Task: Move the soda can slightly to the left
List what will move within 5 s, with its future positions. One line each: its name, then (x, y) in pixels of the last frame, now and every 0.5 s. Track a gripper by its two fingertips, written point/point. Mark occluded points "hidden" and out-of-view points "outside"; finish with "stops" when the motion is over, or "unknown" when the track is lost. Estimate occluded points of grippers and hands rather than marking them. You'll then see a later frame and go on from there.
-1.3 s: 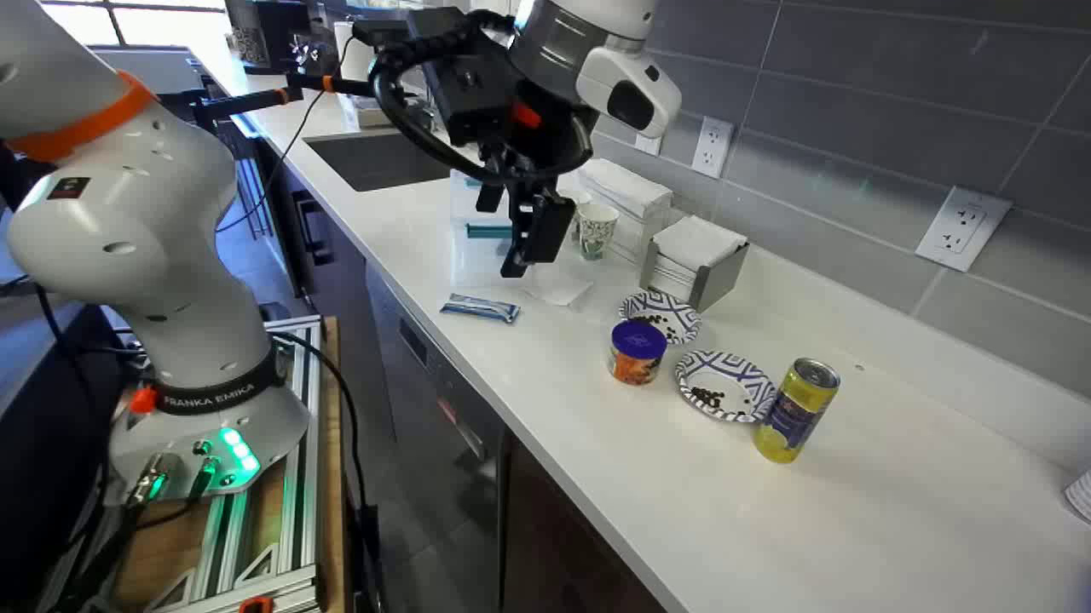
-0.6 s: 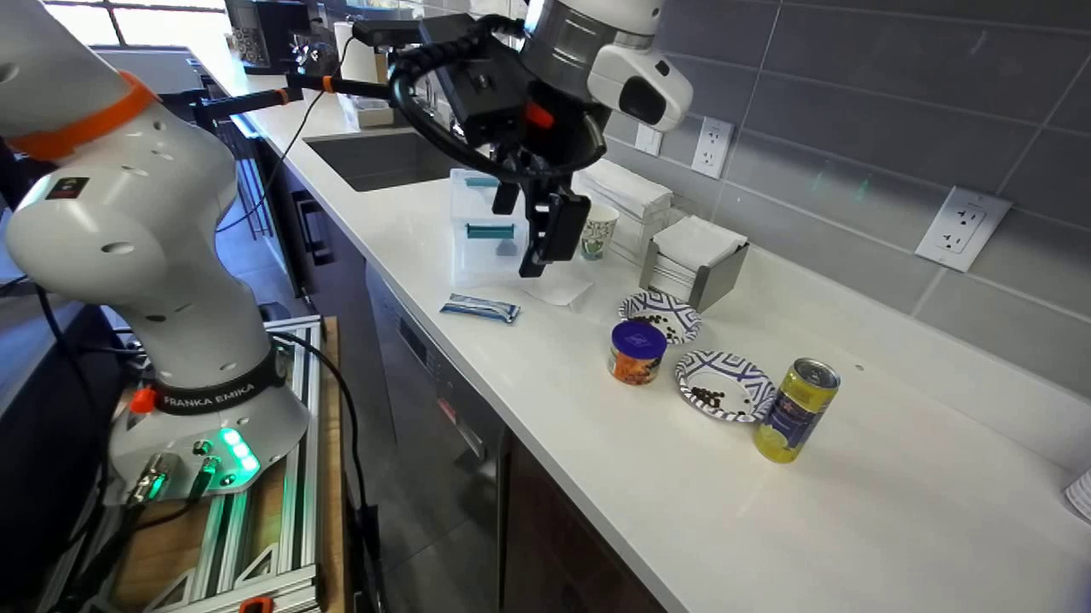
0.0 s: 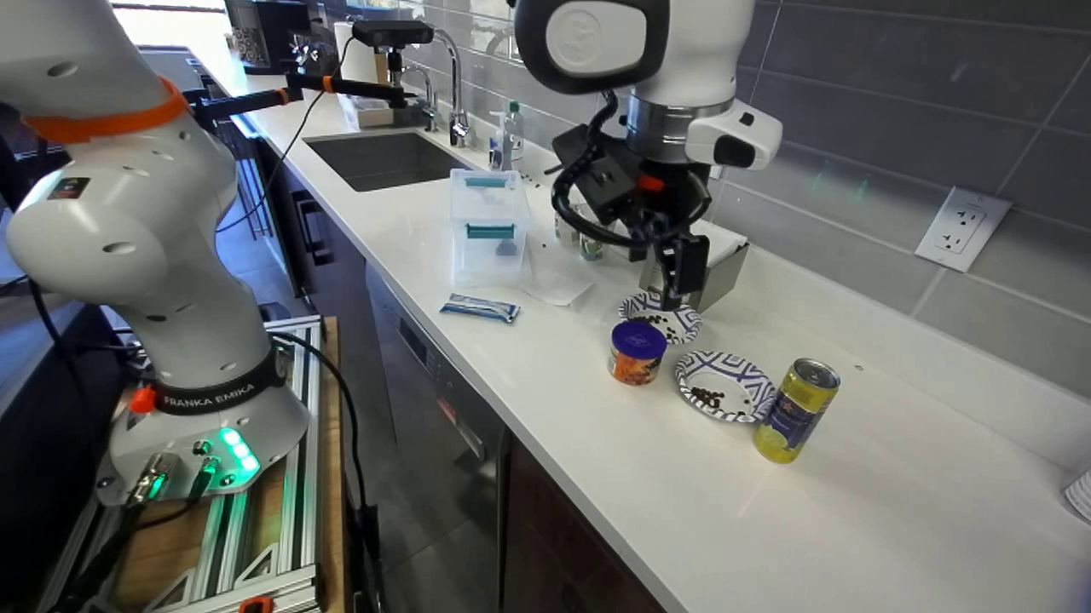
yellow and blue soda can: (796, 410) (796, 410) (796, 410) (796, 410) (796, 410) (796, 410) (794, 410) (792, 411) (800, 393) (731, 337) (622, 293)
gripper: (669, 308)/(638, 264) (762, 333)/(739, 288) (806, 354)/(802, 306) (812, 377)/(816, 327) (810, 397)/(817, 347) (810, 404)/(815, 356) (809, 399)/(811, 368) (806, 397)/(805, 368) (830, 380)/(822, 349) (763, 315)/(748, 284) (645, 271)/(626, 242)

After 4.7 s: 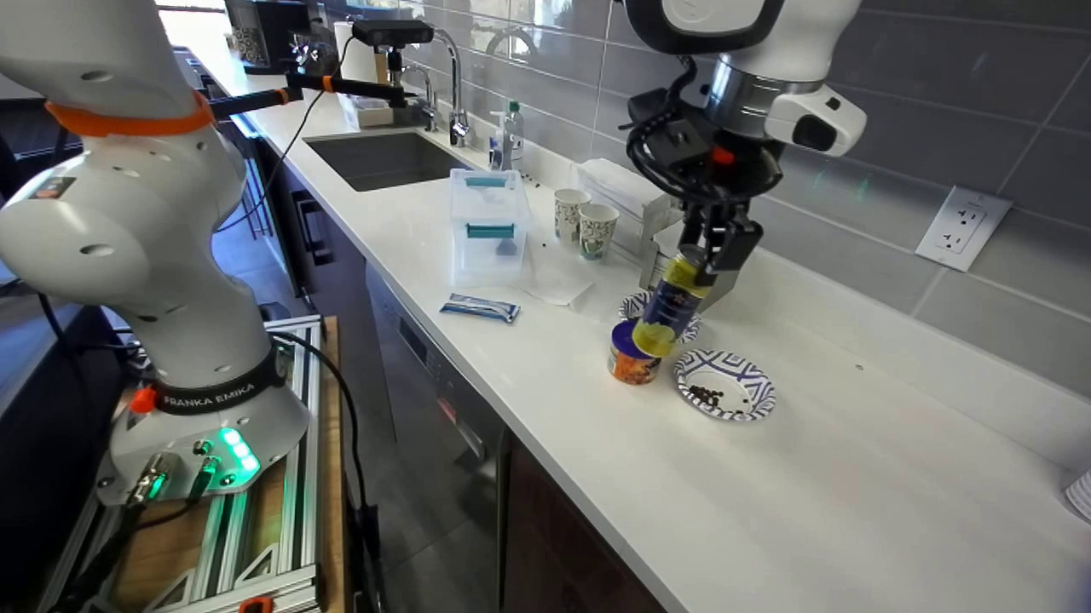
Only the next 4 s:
yellow and blue soda can: (673, 303) (577, 284) (545, 286) (547, 297) (557, 302) (564, 312) (572, 320) stops
gripper: (703, 287)/(686, 256) (606, 268)/(583, 240) (567, 267)/(536, 246) (565, 276)/(531, 262) (573, 279)/(540, 265) (581, 294)/(548, 280) (593, 300)/(558, 284) (615, 286)/(567, 262) (599, 245)/(547, 223)

